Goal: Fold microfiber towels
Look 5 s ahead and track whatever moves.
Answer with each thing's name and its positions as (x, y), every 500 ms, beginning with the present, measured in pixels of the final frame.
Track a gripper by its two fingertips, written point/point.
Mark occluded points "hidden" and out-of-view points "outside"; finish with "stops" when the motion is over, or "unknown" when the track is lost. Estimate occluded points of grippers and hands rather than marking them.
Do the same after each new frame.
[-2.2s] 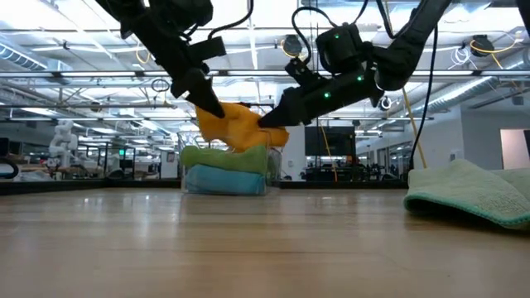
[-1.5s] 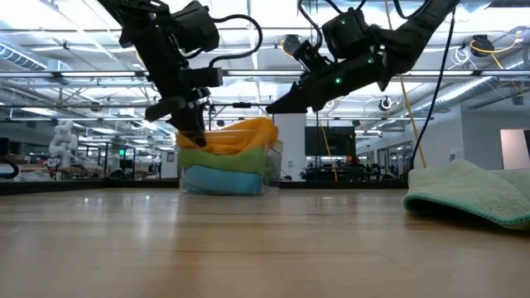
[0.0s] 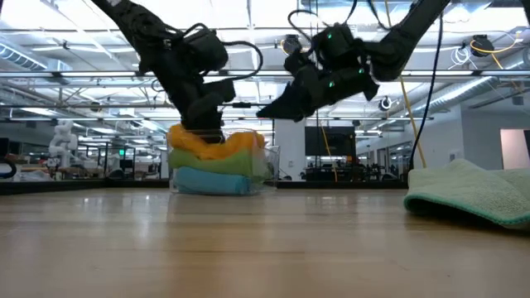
robot's left gripper: (223, 159)/(225, 158) (221, 135)/(224, 133) (193, 131)/(196, 130) (190, 160)/(190, 160) (225, 116)/(226, 116) (200, 154)/(202, 154) (190, 106)/(195, 106) (188, 156)/(189, 156) (187, 171)/(187, 171) (186, 117)/(189, 117) (255, 77)/(257, 75)
robot's right gripper: (256, 116)/(256, 116) (287, 104)/(287, 104) (312, 116)/(312, 116) (315, 117)/(315, 117) (317, 118)/(317, 118) (321, 123)/(321, 123) (322, 124)/(322, 124) (320, 122)/(320, 122) (321, 123)/(321, 123) (322, 125)/(322, 125) (371, 142)/(371, 142)

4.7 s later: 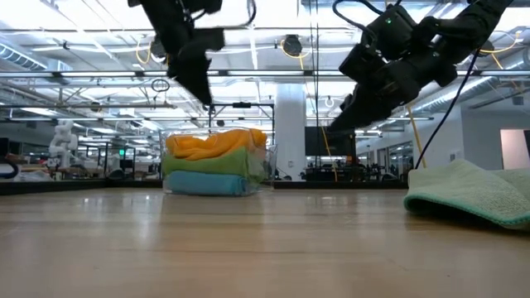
pale green towel with teal trim: (480, 194) (480, 194) (480, 194) (482, 194) (457, 187) (394, 165) (381, 160) (384, 160) (386, 160) (389, 142) (401, 137)
robot's left gripper: (205, 105)/(209, 104) (298, 76)/(301, 73) (387, 120)/(395, 131) (432, 170)/(436, 199) (396, 172)/(396, 173) (298, 88)/(298, 89) (296, 64)/(296, 64) (293, 73)/(294, 73) (295, 76)/(296, 76) (293, 74)/(300, 71) (332, 31)/(349, 31)
robot's right gripper: (326, 129)/(326, 129) (394, 137)/(392, 139) (403, 129)/(400, 131) (405, 132)/(402, 133) (406, 131)/(403, 132) (426, 96)/(418, 101) (405, 111)/(385, 110) (416, 141)/(398, 121) (395, 146)/(393, 141) (384, 60)/(384, 60) (381, 25)/(381, 25)

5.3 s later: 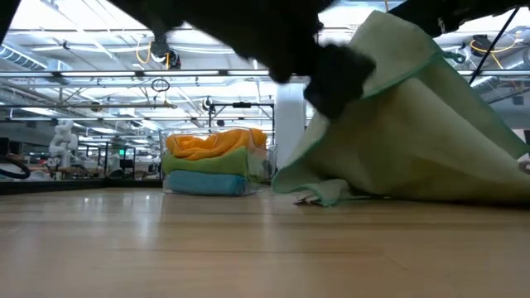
pale green towel with teal trim: (407, 134) (402, 134) (376, 149) (373, 131) (353, 163) (353, 164) (357, 159) (367, 148) (377, 136) (378, 133) (374, 135)
robot's left gripper: (335, 71)/(358, 88) (324, 82)/(347, 113) (339, 48)/(341, 49) (338, 45)/(338, 45) (328, 93)/(329, 93) (330, 94)/(330, 94) (330, 97)/(331, 97) (324, 106)/(325, 106) (325, 85)/(337, 81) (348, 22)/(368, 14) (362, 41)/(373, 38)
robot's right gripper: (373, 24)/(373, 24) (362, 32)/(362, 32) (372, 68)/(372, 69) (415, 44)/(398, 53) (407, 90)/(391, 79) (378, 144)/(372, 116) (362, 151)/(362, 124) (359, 112)/(359, 110) (379, 28)/(379, 28) (380, 18)/(380, 18) (369, 26)/(369, 26)

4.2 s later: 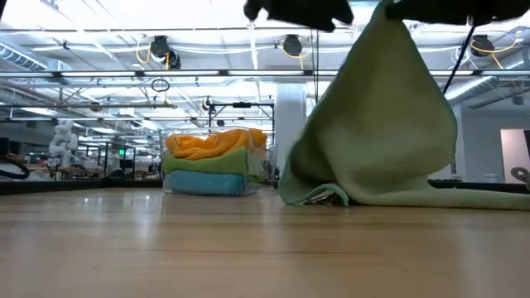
pale green towel with teal trim: (381, 132) (377, 134) (373, 136) (369, 138) (369, 142) (376, 138) (385, 128) (381, 127) (382, 127) (382, 126) (307, 119)
robot's left gripper: (332, 33)/(348, 26) (350, 48)/(369, 44) (350, 54)/(366, 52) (339, 58)/(341, 58) (354, 74)/(354, 74) (352, 76)/(354, 76) (309, 115)/(330, 114) (310, 145)/(332, 141) (314, 183)/(346, 177) (345, 198)/(350, 197) (288, 50)/(288, 50)
robot's right gripper: (384, 14)/(384, 14) (375, 20)/(375, 20) (363, 32)/(363, 32) (366, 32)/(367, 32) (374, 37)/(370, 41) (369, 44)/(369, 44) (382, 9)/(382, 9) (382, 10)/(382, 10) (380, 15)/(380, 15) (379, 14)/(379, 14) outside

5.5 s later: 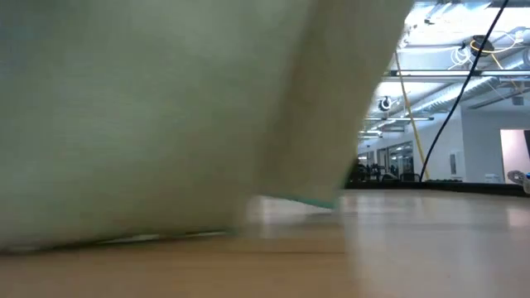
pale green towel with teal trim: (182, 108) (215, 100) (243, 110) (243, 134) (229, 133) (219, 139) (220, 151) (215, 166) (209, 172) (203, 179) (197, 184)
robot's left gripper: outside outside outside outside outside (135, 48)/(135, 48) (135, 77)/(134, 78) (112, 103)/(112, 103) (98, 117)/(96, 117) (88, 116)/(88, 116) (88, 117)/(85, 117)
robot's right gripper: outside outside outside outside (328, 30)/(328, 30) (330, 63)/(330, 63) (330, 80)/(330, 80) (318, 116)/(318, 116) (325, 124)/(325, 124) (325, 146)/(325, 146) (328, 160)/(326, 165)

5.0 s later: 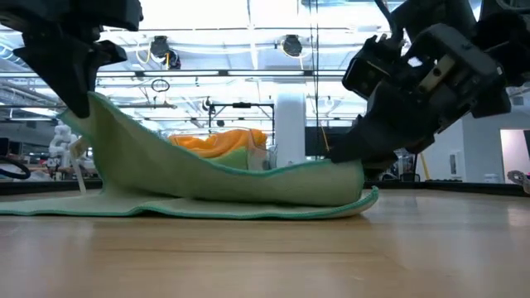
pale green towel with teal trim: (197, 184) (192, 200) (192, 200) (192, 200) (191, 200) (185, 198) (181, 197) (178, 196) (176, 195) (176, 195) (203, 206)
robot's left gripper: (88, 117)/(85, 117) (89, 117)/(78, 117) (47, 125)/(29, 128) outside outside outside outside outside (11, 146)/outside (54, 201)/(49, 203) outside
robot's right gripper: (328, 160)/(326, 165) (396, 130)/(365, 159) (415, 150)/(380, 175) (385, 94)/(360, 113) (397, 96)/(374, 113) (393, 98)/(371, 115) (396, 104)/(374, 121) (408, 101)/(382, 119) (387, 104)/(369, 121) (316, 171)/(312, 174) (368, 241)/(368, 241)

